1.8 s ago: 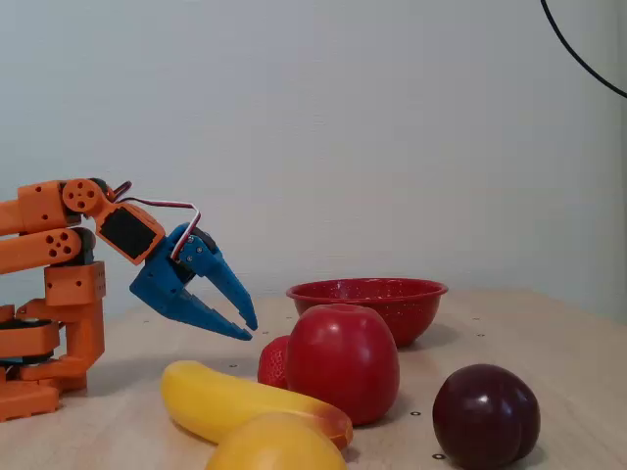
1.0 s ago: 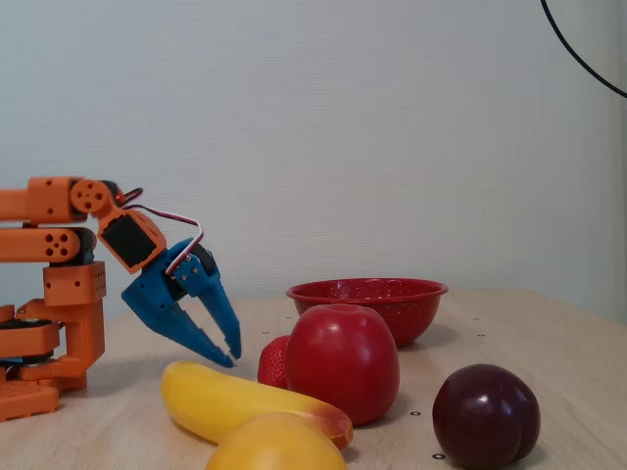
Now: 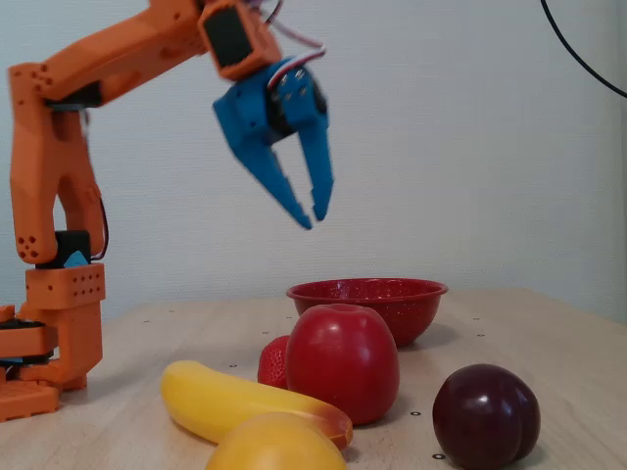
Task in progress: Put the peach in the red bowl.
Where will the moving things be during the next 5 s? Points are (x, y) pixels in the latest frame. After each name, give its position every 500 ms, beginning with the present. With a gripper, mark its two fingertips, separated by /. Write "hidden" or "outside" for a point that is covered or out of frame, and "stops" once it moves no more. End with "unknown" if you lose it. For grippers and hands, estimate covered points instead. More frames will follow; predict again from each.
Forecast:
blue robot gripper: (310, 228)/(320, 219) (319, 234)/(332, 222) (166, 333)/(383, 219) (165, 401)/(405, 295) (165, 468)/(427, 370) (157, 468)/(425, 409) (174, 468)/(451, 396) (173, 468)/(452, 416) (173, 468)/(453, 436) (174, 468)/(446, 457) (176, 468)/(430, 468)

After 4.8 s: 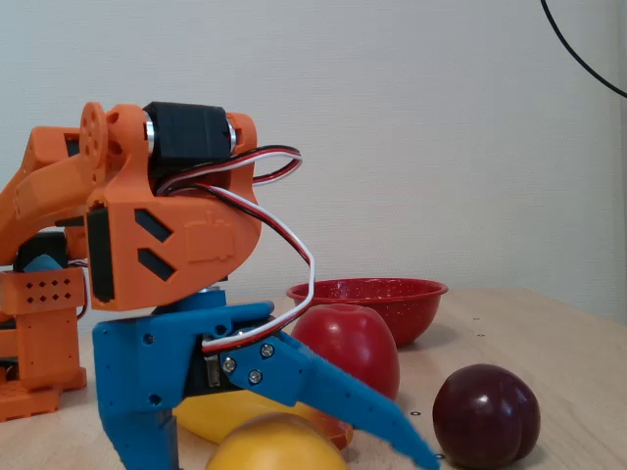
yellow-orange peach: (276, 468) (276, 468) (276, 468) (266, 417) (243, 286) (298, 66) (313, 137) (329, 209) (344, 281) (352, 294) (383, 301)
blue robot gripper: (174, 468)/(438, 468) (180, 468)/(417, 468) (185, 468)/(396, 468) (185, 436)/(375, 420) (176, 352)/(352, 296) (267, 136)/(373, 28) (285, 191)/(374, 110) (303, 246)/(374, 192) (321, 301)/(374, 273) (325, 303)/(377, 276) (363, 271)/(394, 236)

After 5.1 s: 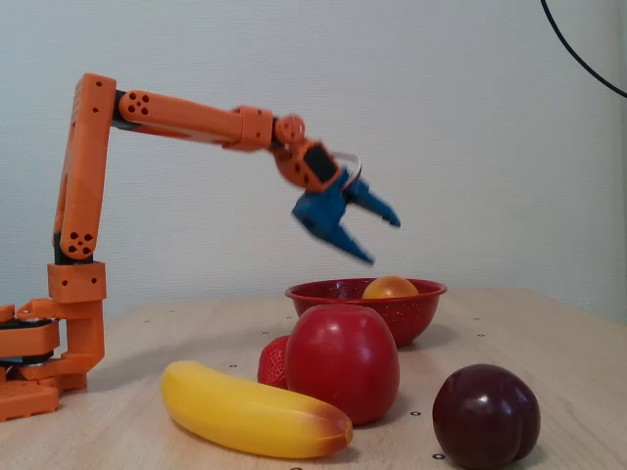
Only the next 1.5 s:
yellow-orange peach: (390, 302) (379, 302) stops
blue robot gripper: (372, 262)/(399, 225) (350, 206)/(360, 191) (277, 268)/(282, 258) (270, 307)/(273, 296)

